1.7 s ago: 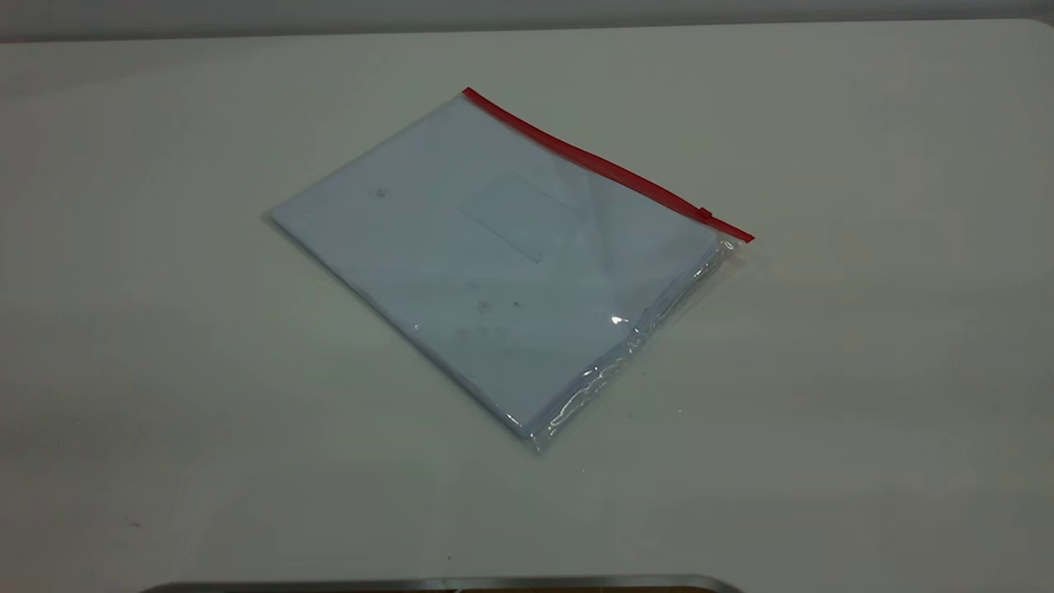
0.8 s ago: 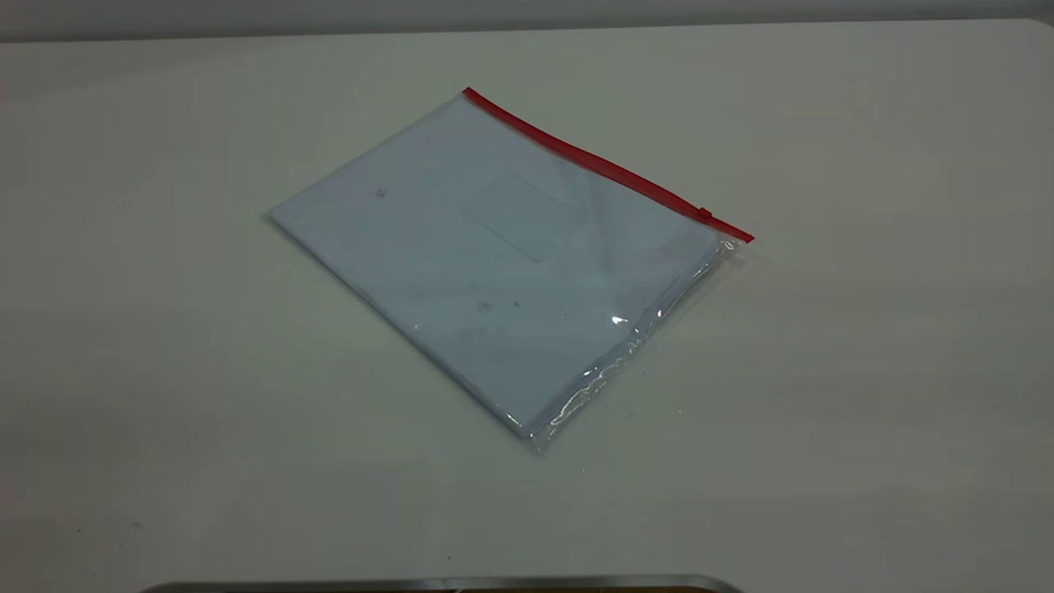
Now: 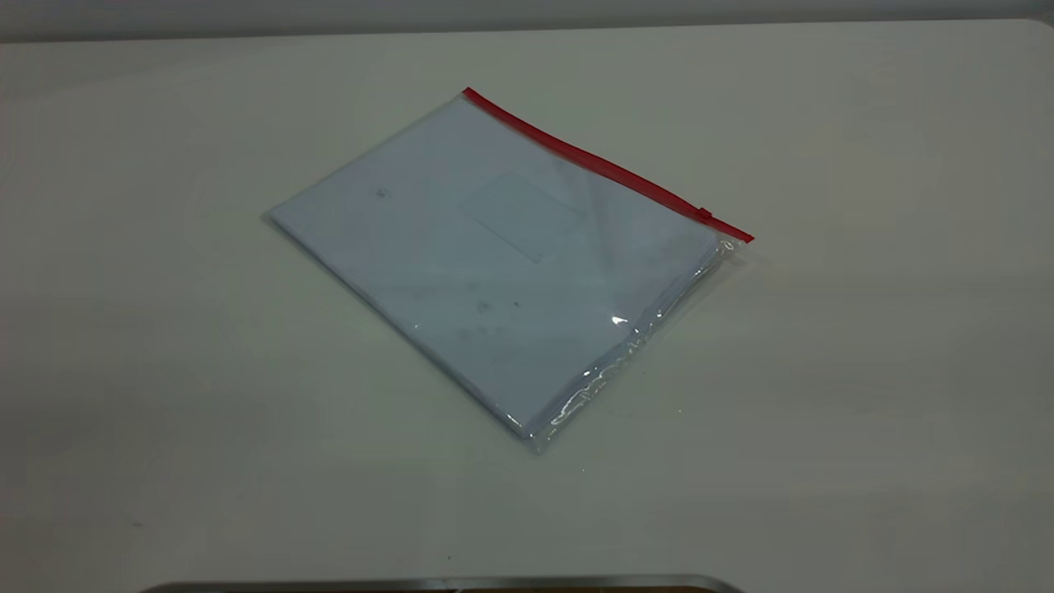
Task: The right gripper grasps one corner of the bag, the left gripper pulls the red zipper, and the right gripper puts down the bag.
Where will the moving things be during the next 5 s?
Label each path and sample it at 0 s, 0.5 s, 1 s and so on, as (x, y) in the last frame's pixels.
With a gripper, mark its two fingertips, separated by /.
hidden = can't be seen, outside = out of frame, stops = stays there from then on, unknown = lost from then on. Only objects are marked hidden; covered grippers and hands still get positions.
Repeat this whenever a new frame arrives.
clear plastic bag with red zipper: (506, 257) (506, 257) (506, 257) (506, 257) (506, 257) (505, 257) (506, 283) (512, 344) (492, 272) (485, 262) (482, 264)
robot's left gripper: outside outside outside outside outside outside outside outside outside (484, 14)/(503, 19) (581, 49)/(598, 56)
robot's right gripper: outside outside (852, 125)/(909, 143) (731, 199)/(768, 222) (738, 233)/(771, 258) (666, 241)/(696, 260) (664, 238)/(666, 240) (757, 268)/(759, 268) (606, 112)/(608, 112) (602, 114)/(604, 114) (588, 119)/(590, 119)

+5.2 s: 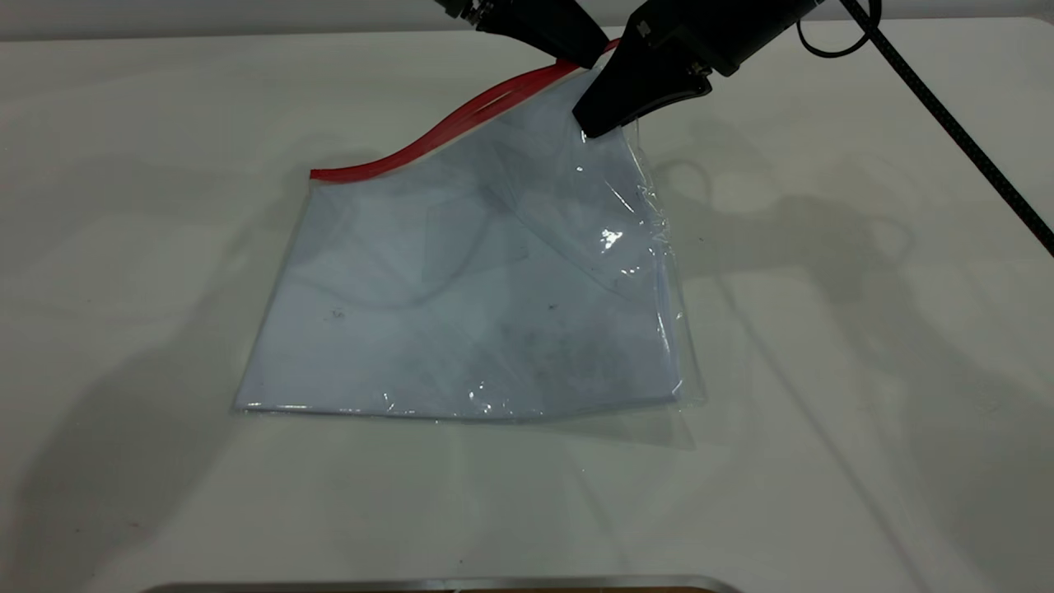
clear plastic bag with red zipper: (481, 265) (481, 265) (479, 265) (478, 262) (472, 256) (462, 234) (461, 225) (466, 221) (471, 217) stops
robot's left gripper: (590, 52)/(606, 57) (599, 55)/(610, 59) (585, 61)/(595, 64) (585, 57)/(595, 60) outside outside outside outside (548, 17)/(563, 18) (567, 36)/(581, 37) (570, 29)/(578, 29)
robot's right gripper: (588, 120)/(590, 120) (588, 116)/(590, 116) (587, 116)/(589, 116) (587, 117)/(589, 117) (584, 114)/(585, 114) (573, 86)/(574, 84) (578, 80)/(579, 79) (584, 77)/(585, 75) (584, 76)/(585, 74) stops

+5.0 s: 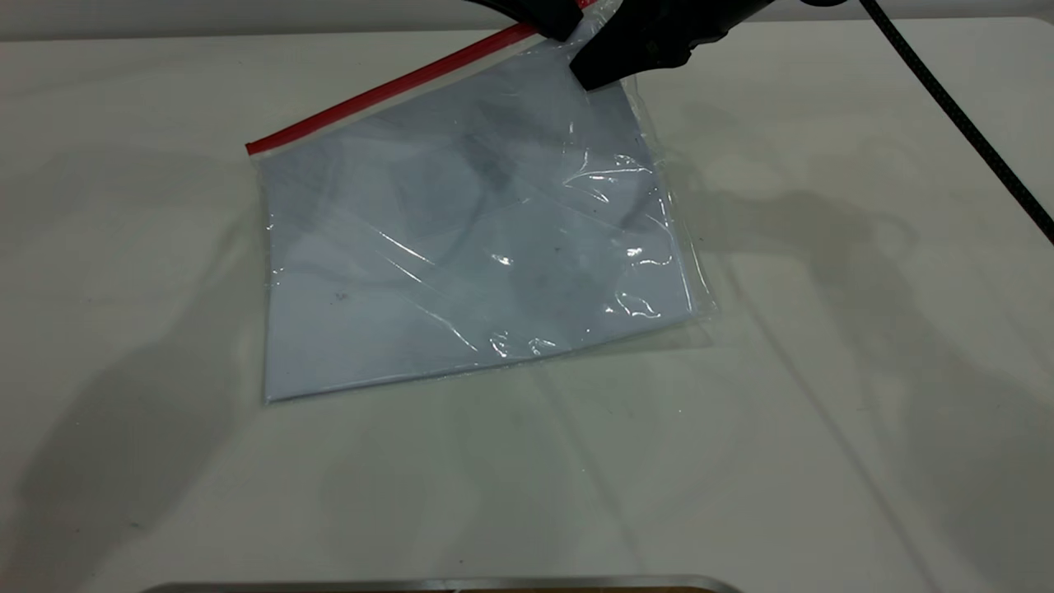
clear plastic bag with red zipper: (471, 212) (471, 209) (471, 209) (488, 191) (517, 171) (538, 159) (546, 129) (558, 100) (563, 89) (599, 101) (612, 134)
robot's left gripper: (569, 28)/(576, 28) (557, 21)/(564, 22) (559, 21)/(561, 21) outside outside outside (431, 40)/(433, 41) (358, 65)/(360, 67) (319, 76)/(322, 78) (299, 31)/(311, 36) outside
robot's right gripper: (582, 68)/(583, 66) (579, 62)/(581, 61) (579, 62)/(580, 60) (582, 18)/(583, 17) outside outside outside outside outside outside (695, 13)/(698, 14)

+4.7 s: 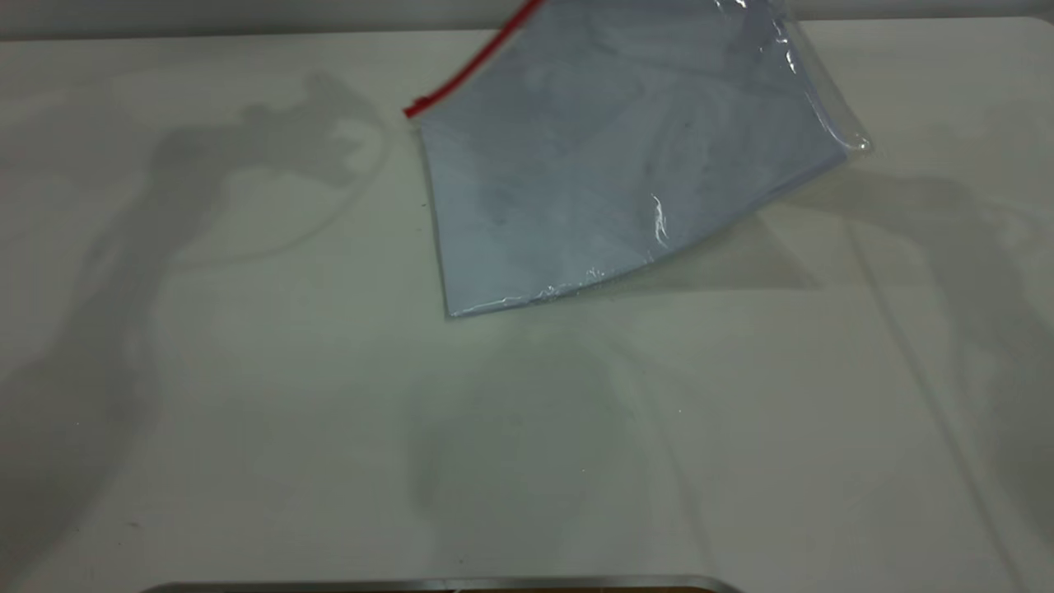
clear plastic bag with red zipper: (619, 109) (606, 154) (592, 199) (581, 236) stops
robot's right gripper: outside (704, 80)/(713, 81) (890, 50)/(943, 44) outside outside stops

